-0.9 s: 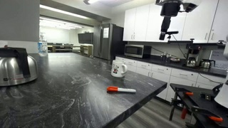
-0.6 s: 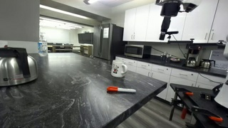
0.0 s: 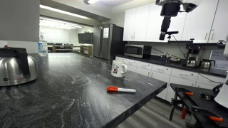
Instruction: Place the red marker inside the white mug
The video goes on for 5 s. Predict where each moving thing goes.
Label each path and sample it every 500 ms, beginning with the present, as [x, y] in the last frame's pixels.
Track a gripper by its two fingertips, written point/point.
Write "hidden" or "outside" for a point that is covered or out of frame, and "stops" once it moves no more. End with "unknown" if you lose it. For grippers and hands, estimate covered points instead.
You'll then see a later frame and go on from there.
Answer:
red-capped marker: [121, 90] [121, 90] [121, 90] [121, 90] [121, 90] [120, 89] [118, 89] [113, 85] [105, 60] [109, 46] [111, 47]
gripper: [162, 39]/[161, 40] [159, 41]/[159, 42] [144, 51]/[144, 53] [128, 64]/[128, 69] [124, 76]/[126, 83] [123, 87]/[125, 94] [118, 89]/[119, 91] [112, 84]/[112, 86] [104, 59]/[103, 60] [108, 44]/[107, 45] [111, 46]/[110, 47]

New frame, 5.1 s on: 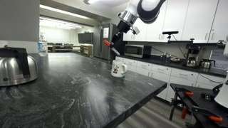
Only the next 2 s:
red-capped marker: [112, 48] [115, 52] [116, 55] [117, 60] [119, 65]
gripper: [111, 47]/[111, 47] [115, 50]/[114, 51] [116, 54]/[115, 55] [115, 56]/[114, 57] [117, 55]/[115, 57]

